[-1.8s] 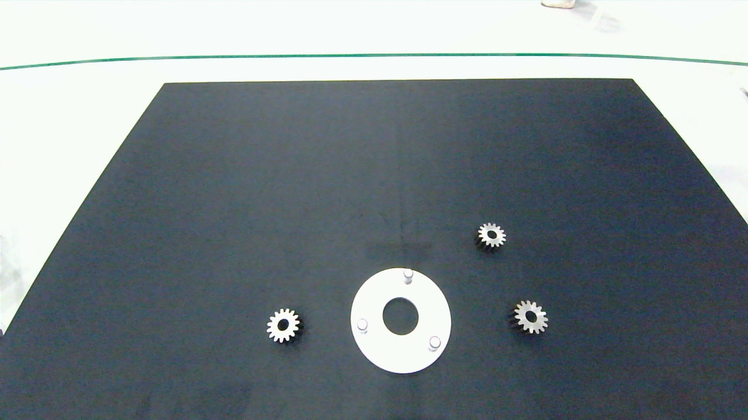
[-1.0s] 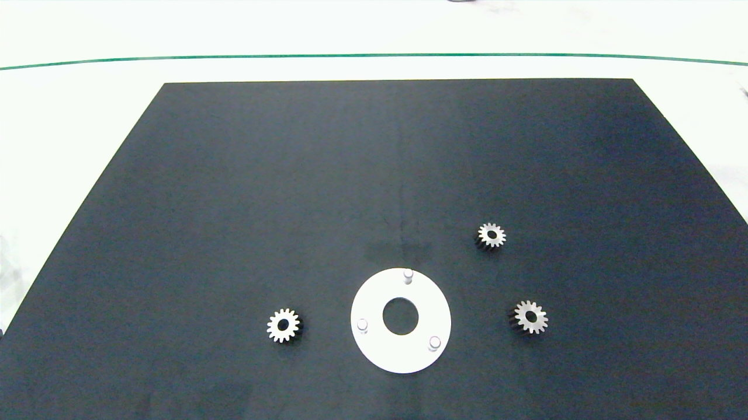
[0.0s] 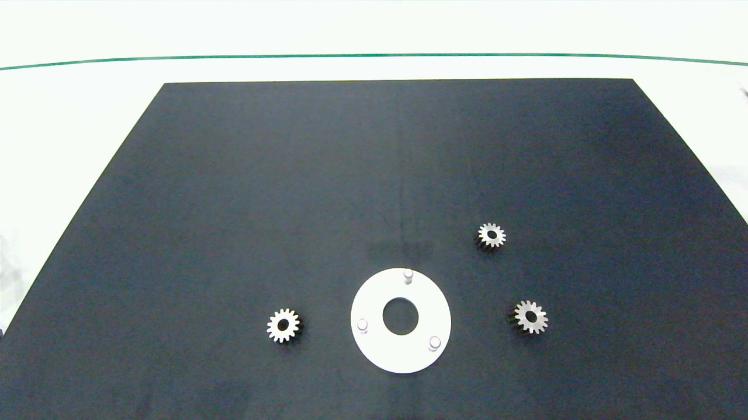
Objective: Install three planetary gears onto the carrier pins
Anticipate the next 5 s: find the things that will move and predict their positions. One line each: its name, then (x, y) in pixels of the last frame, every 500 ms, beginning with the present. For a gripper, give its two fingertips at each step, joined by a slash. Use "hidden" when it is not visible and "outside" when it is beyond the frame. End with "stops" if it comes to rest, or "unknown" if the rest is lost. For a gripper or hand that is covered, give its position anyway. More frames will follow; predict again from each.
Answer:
robot's left gripper: outside outside outside outside outside outside/(72, 279) (34, 234)/(121, 262) (39, 251)/(123, 285) stops
robot's right gripper: outside outside outside outside outside outside (632, 335)/(684, 281) (564, 346)/(599, 288) (535, 343)/(564, 285) (527, 337)/(550, 281) (512, 340)/(529, 291)

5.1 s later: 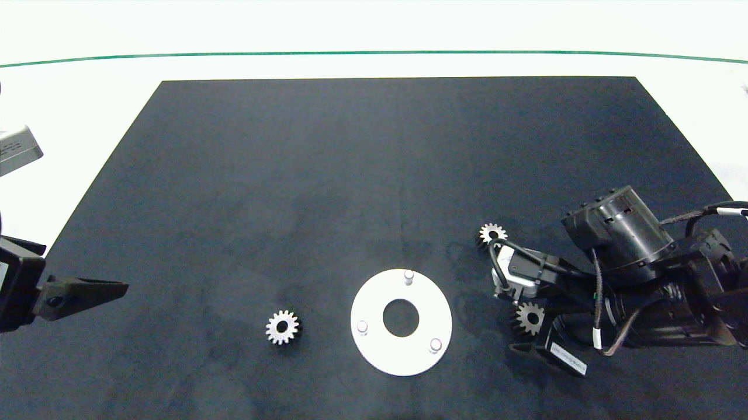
small metal gear: (529, 317) (529, 317) (528, 315) (529, 319) (522, 331) (479, 335) (456, 334) (446, 334) (439, 338) stops
robot's left gripper: (39, 251)/(123, 287) (37, 250)/(121, 287) (37, 250)/(121, 287) (35, 250)/(120, 287) (30, 249)/(116, 286) (20, 247)/(109, 285) stops
robot's right gripper: (514, 340)/(530, 293) (521, 332)/(534, 297) (520, 324)/(530, 299) (521, 320)/(528, 304) (523, 331)/(526, 318) (469, 329)/(472, 316) (442, 332)/(446, 319) (442, 331)/(445, 318) (435, 339)/(439, 326) (435, 343)/(438, 329) (437, 347)/(440, 333)

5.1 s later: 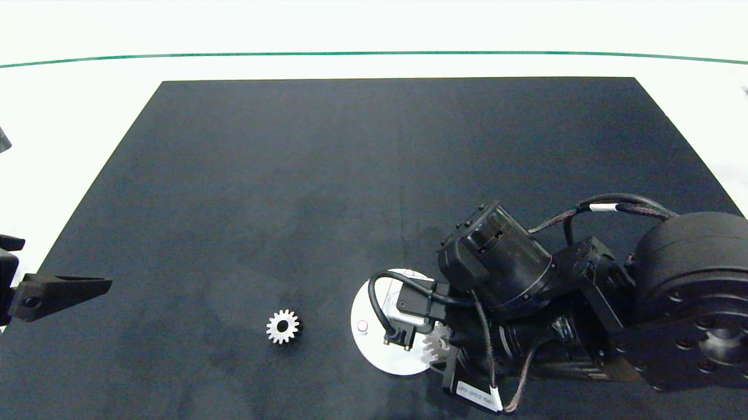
small metal gear: (441, 343) (443, 346) (489, 388) hidden (490, 390) stops
robot's right gripper: (437, 347)/(440, 333) (427, 384)/(446, 302) (423, 379)/(443, 298) (433, 380)/(453, 297) (479, 415)/(493, 323) (482, 419)/(495, 334) outside/(499, 349) (490, 414)/(498, 357) (491, 404)/(497, 362) (483, 392)/(488, 364) (484, 387)/(486, 372)

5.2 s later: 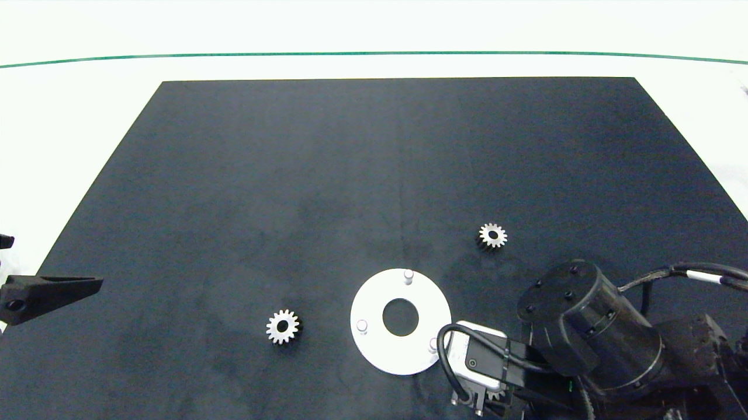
small metal gear: (492, 390) (468, 350) (445, 348) (442, 348) (439, 348) (439, 344) (438, 340) (434, 342) stops
robot's right gripper: (487, 380)/(489, 369) (457, 339)/(460, 330) (443, 344)/(446, 334) (442, 348)/(445, 339) (439, 346)/(442, 337) (438, 339)/(441, 330) (443, 337)/(446, 328) (439, 342)/(441, 332) (434, 343)/(436, 334) (434, 343)/(436, 334) (426, 384)/(447, 303)

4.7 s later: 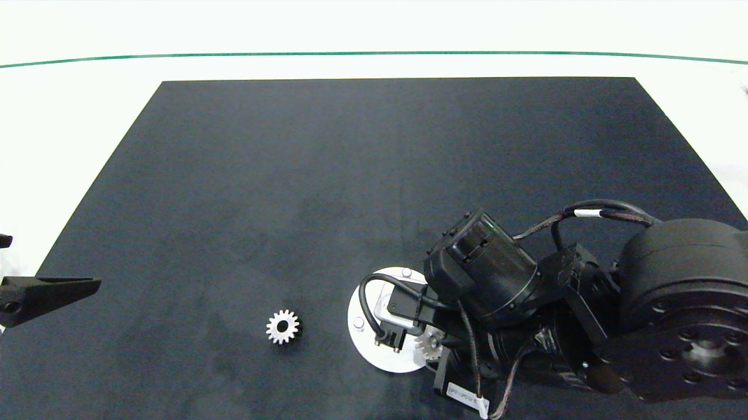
small metal gear: hidden hidden (491, 237) (491, 237) (491, 237) (491, 237) (491, 237) (491, 237) (489, 238) (490, 240) (455, 231)
robot's right gripper: (424, 383)/(445, 301) (429, 378)/(451, 297) (485, 262)/(528, 210) (487, 237)/(532, 196) (476, 247)/(521, 209) (470, 246)/(512, 217) (475, 238)/(511, 217) (479, 239)/(507, 223) (481, 238)/(502, 226) (485, 239)/(499, 231) (450, 234)/(458, 228)

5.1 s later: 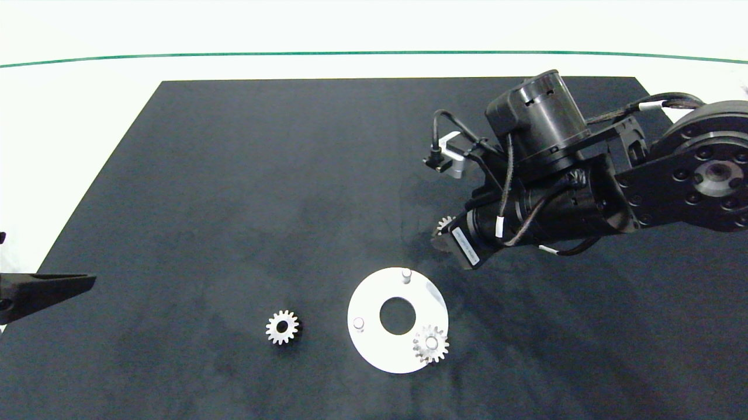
small metal gear: (449, 230) (409, 253) (401, 264) (401, 264) (403, 265) (407, 265) (409, 266) (409, 266) (410, 267) (409, 273) (409, 275)
robot's right gripper: (443, 232)/(451, 225) (403, 256)/(411, 248) (396, 268)/(403, 260) (397, 269)/(405, 262) (398, 269)/(406, 262) (403, 269)/(410, 261) (403, 269)/(411, 262) (405, 268)/(412, 260) (405, 270)/(412, 262) (385, 293)/(429, 246) (397, 294)/(442, 246)

